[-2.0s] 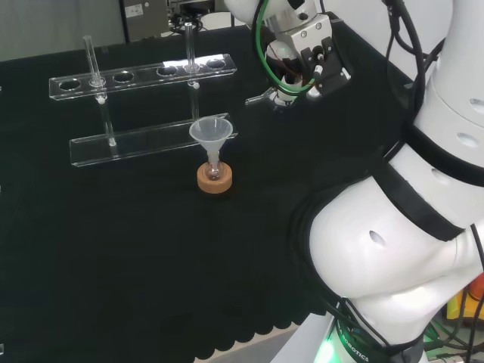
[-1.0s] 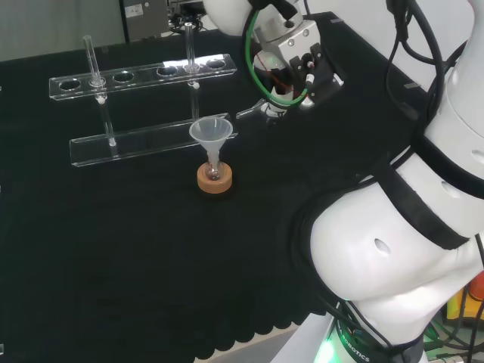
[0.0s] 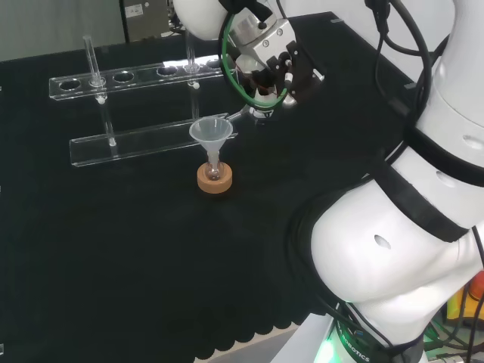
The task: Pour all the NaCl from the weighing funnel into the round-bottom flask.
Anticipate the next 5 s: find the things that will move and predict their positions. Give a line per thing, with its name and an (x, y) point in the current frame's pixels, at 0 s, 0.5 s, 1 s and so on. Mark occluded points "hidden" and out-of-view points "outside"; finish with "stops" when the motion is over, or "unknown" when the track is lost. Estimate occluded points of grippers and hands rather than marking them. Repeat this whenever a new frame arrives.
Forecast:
glass weighing funnel: (248, 110) (239, 111) (231, 111) (227, 111) (238, 110) (238, 109) (237, 110) (235, 111) stops
robot's hand: (264, 114) (261, 110) (253, 111) (242, 111) (255, 110) (256, 109) (256, 108) (253, 107) stops

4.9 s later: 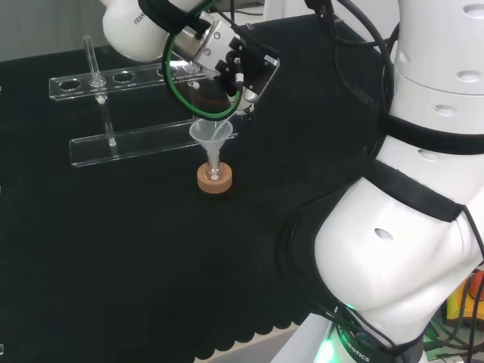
glass weighing funnel: (232, 112) (232, 112) (232, 112) (229, 111) (227, 112) (228, 113) (226, 114) stops
robot's hand: (252, 105) (251, 102) (251, 101) (248, 100) (245, 101) (246, 100) (244, 101) stops

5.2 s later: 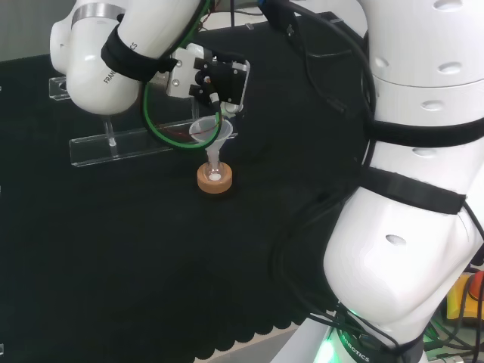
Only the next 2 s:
glass weighing funnel: (223, 116) (225, 113) (222, 110) (227, 105) (232, 100)
robot's hand: (241, 98) (241, 96) (240, 95) (244, 96) (252, 93)

